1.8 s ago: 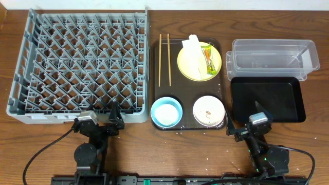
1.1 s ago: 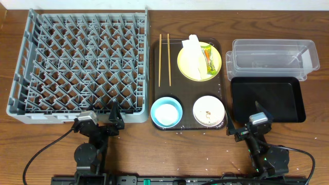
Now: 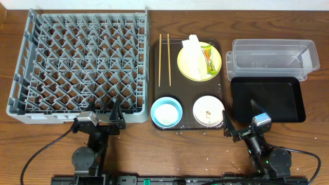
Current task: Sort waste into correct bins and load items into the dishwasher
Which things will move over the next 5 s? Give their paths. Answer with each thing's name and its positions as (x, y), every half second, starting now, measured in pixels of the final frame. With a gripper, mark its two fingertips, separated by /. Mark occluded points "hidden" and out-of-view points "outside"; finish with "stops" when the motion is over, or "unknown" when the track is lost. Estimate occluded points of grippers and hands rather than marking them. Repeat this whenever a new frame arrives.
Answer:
white paper napkin: (193, 57) (193, 57) (193, 57) (193, 57) (193, 57) (203, 34) (232, 45) (259, 61) stops
robot's left gripper: (93, 102)/(117, 101) (88, 94)/(114, 93) (99, 87)/(125, 85) (105, 92)/(131, 90) stops
robot's right gripper: (224, 110)/(250, 101) (224, 104)/(251, 92) (213, 68)/(236, 65) (187, 63)/(200, 59) (191, 64)/(198, 63) (204, 54)/(204, 54) (249, 46)/(249, 46) (255, 40)/(263, 53) (199, 52)/(211, 52) (203, 59)/(212, 59) (207, 63)/(207, 63)

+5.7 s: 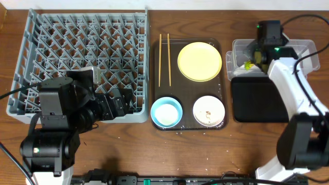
white cup: (167, 114) (167, 114) (167, 114) (169, 112) (171, 112) (173, 111) (174, 105) (174, 96) (174, 86) (168, 86) (161, 87)
robot's left gripper: (105, 92)/(131, 90) (105, 92)/(131, 90) (105, 92)/(131, 90) (105, 93)/(131, 91) (105, 94)/(131, 92) (105, 94)/(131, 92) (105, 94)/(131, 92) (122, 77)/(143, 80) (147, 80)/(154, 85) (151, 86)/(154, 91) (151, 86)/(153, 91)
robot's right gripper: (258, 54)/(258, 54) (246, 40)/(256, 49) (187, 90)/(199, 88) (170, 113)/(176, 110) (172, 111)/(180, 107) (180, 106)/(187, 103) (182, 106)/(182, 106) (192, 73)/(192, 73) (175, 77)/(175, 77) (159, 80)/(159, 80) (156, 81)/(156, 79)

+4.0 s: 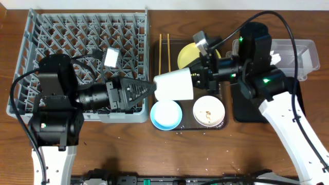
white cup: (174, 85) (167, 86) (161, 87) (147, 89) (108, 94) (95, 100) (101, 103) (105, 103) hidden hidden (105, 103)
robot's left gripper: (148, 81)/(154, 86) (151, 86)/(154, 91) (151, 86)/(153, 91) (137, 91)/(148, 90) (82, 99)/(98, 89) (85, 102)/(100, 92) (88, 102)/(107, 88) (98, 92)/(115, 84) (101, 92)/(121, 91) (103, 94)/(124, 92) (102, 94)/(126, 92)
robot's right gripper: (174, 78)/(174, 78) (158, 80)/(158, 80) (155, 82)/(155, 78) (178, 64)/(190, 53) (187, 84)/(208, 82) (182, 89)/(204, 84) (182, 90)/(205, 84) (185, 96)/(204, 92) (195, 104)/(211, 102) (191, 112)/(200, 111) (196, 111)/(197, 111)

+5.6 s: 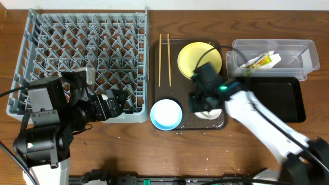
white bowl: (208, 105) (232, 91) (242, 89) (253, 87) (258, 86) (256, 85) (256, 86) (253, 86) (229, 97) (211, 104) (210, 102)
rice and food scraps: (208, 108) hidden hidden (257, 105) stops
robot's right gripper: (193, 104)/(193, 104) (232, 86)/(232, 86) (252, 86)/(252, 86) (256, 84)/(256, 84) (258, 83)/(258, 83) (257, 82)/(257, 82) (257, 84)/(257, 84) (254, 83)/(254, 83) (240, 88)/(240, 88) (194, 109)/(194, 109) (187, 111)/(199, 106)

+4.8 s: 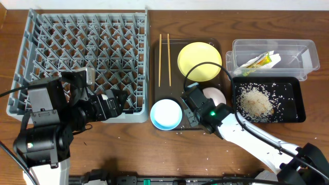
wooden chopstick: (169, 60) (169, 60) (169, 60) (169, 60) (169, 60) (169, 60) (169, 60) (165, 60) (145, 59) (135, 61) (138, 62)
robot's left gripper: (102, 94)/(126, 92) (102, 93)/(126, 91) (102, 92)/(126, 86) (133, 66)/(161, 68) (160, 56)/(172, 58) (166, 56)/(174, 57) (168, 61)/(170, 62) (168, 59)/(169, 59) (142, 47)/(144, 47) (134, 60)/(136, 60) (134, 64)/(140, 64)
robot's right gripper: (194, 108)/(197, 107) (182, 89)/(198, 82) (204, 68)/(220, 68) (210, 75)/(231, 77) (213, 83)/(240, 88) stops

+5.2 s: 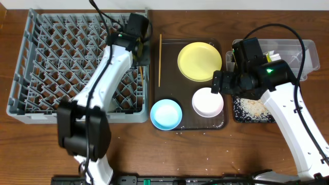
wooden chopstick: (160, 60) (160, 60) (160, 60) (153, 60) (145, 60) (138, 61) (137, 66) (137, 70) stops
robot's left gripper: (136, 57)/(142, 57) (158, 49)/(164, 50) (157, 58)/(162, 59) (161, 60)/(162, 60) (164, 58)/(165, 58) (137, 53)/(138, 53) (134, 62)/(138, 62) (129, 49)/(141, 49) (140, 76)/(146, 77) (124, 81)/(140, 83) (126, 84)/(141, 87)
robot's right gripper: (214, 85)/(240, 90) (213, 85)/(240, 90) (213, 84)/(240, 89) (213, 83)/(240, 88) (213, 83)/(240, 88) (213, 83)/(240, 88) (213, 83)/(240, 88) (213, 83)/(240, 88) (210, 89)/(227, 90) (197, 100)/(212, 100) (194, 99)/(210, 97)

